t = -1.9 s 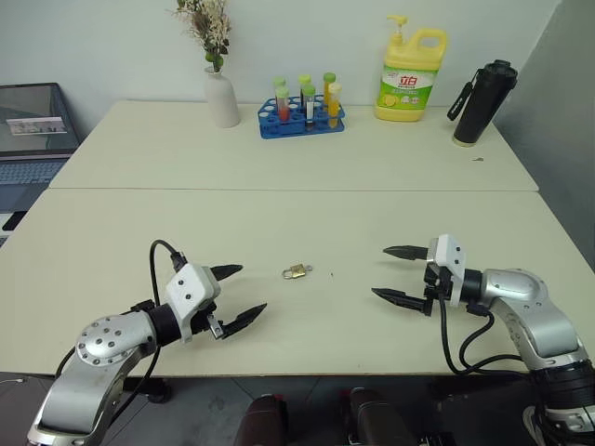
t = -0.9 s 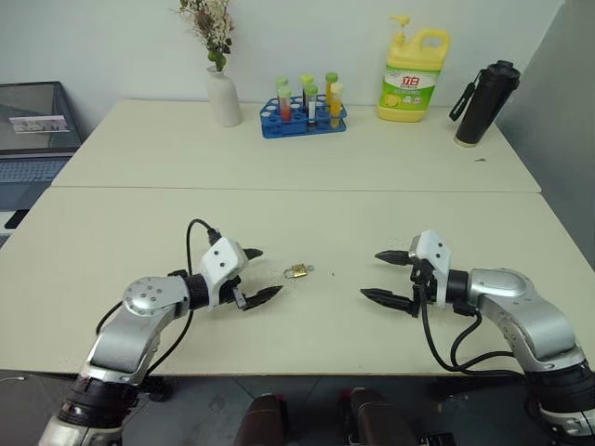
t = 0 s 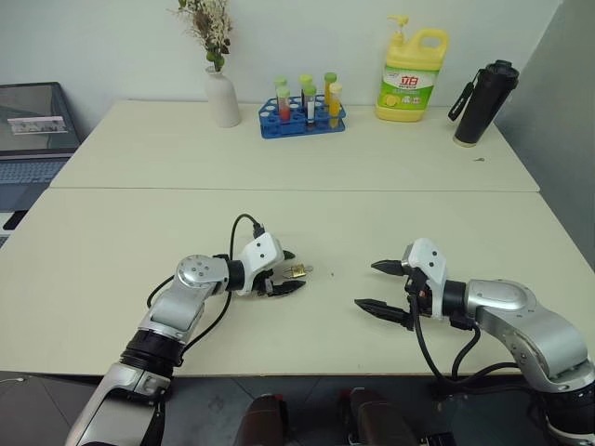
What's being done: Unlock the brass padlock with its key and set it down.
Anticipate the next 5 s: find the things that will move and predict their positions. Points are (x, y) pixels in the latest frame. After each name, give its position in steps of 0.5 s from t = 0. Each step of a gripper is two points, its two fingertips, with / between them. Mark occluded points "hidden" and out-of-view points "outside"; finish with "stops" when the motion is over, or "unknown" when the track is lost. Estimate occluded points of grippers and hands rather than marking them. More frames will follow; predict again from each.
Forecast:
brass padlock: (295, 271) (301, 277) (329, 264) (336, 262) (336, 261) (337, 260) (337, 261) (332, 262) (332, 260) (332, 256) (332, 253)
small silver key: (309, 269) (314, 274) (345, 265) (352, 263) (353, 262) (354, 260) (353, 262) (349, 262) (347, 260) (348, 257) (348, 254)
left gripper: (296, 256)/(306, 282) (304, 271)/(309, 283) (337, 256)/(334, 272) (344, 253)/(339, 269) (344, 252)/(339, 267) (345, 250)/(340, 266) (344, 252)/(339, 268) (340, 253)/(335, 269) (339, 251)/(333, 266) stops
right gripper: (370, 266)/(354, 300) (377, 266)/(360, 301) (384, 254)/(365, 291) (369, 247)/(355, 278) (355, 251)/(348, 267) (350, 258)/(348, 261) (349, 260)/(348, 262) (352, 254)/(348, 260) (348, 248)/(339, 266) (340, 247)/(333, 265) (338, 247)/(333, 259)

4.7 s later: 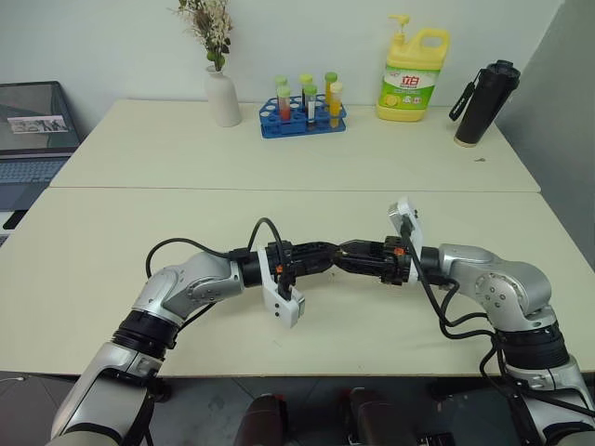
brass padlock: (333, 255) (332, 253) (332, 248) (332, 246) (330, 247) (329, 248) (329, 249) (327, 250) (327, 250) (334, 260) (343, 271)
small silver key: (349, 256) (348, 254) (348, 250) (349, 249) (347, 249) (346, 250) (347, 251) (344, 254) (344, 255) (351, 265) (357, 276)
left gripper: (339, 247)/(334, 263) (339, 245)/(334, 262) (328, 245)/(331, 281) (321, 234)/(329, 262) (321, 242)/(326, 259) (321, 250)/(324, 257) (325, 249)/(327, 254) (324, 236)/(325, 240) (311, 224)/(312, 230) (290, 255)/(297, 307) (292, 255)/(297, 307)
right gripper: (338, 246)/(333, 261) (337, 247)/(333, 257) (338, 244)/(334, 254) (340, 242)/(335, 253) (338, 242)/(333, 254) (336, 242)/(331, 254) (336, 243)/(331, 255) (335, 246)/(329, 258) (335, 247)/(330, 259) (342, 257)/(337, 269) (348, 270)/(343, 278)

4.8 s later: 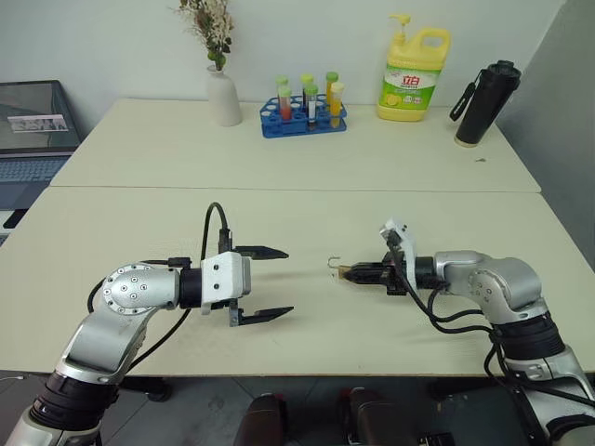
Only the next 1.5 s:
right gripper: (348, 268)/(343, 276) (349, 273)/(342, 281) (377, 265)/(362, 282) (380, 249)/(371, 289)

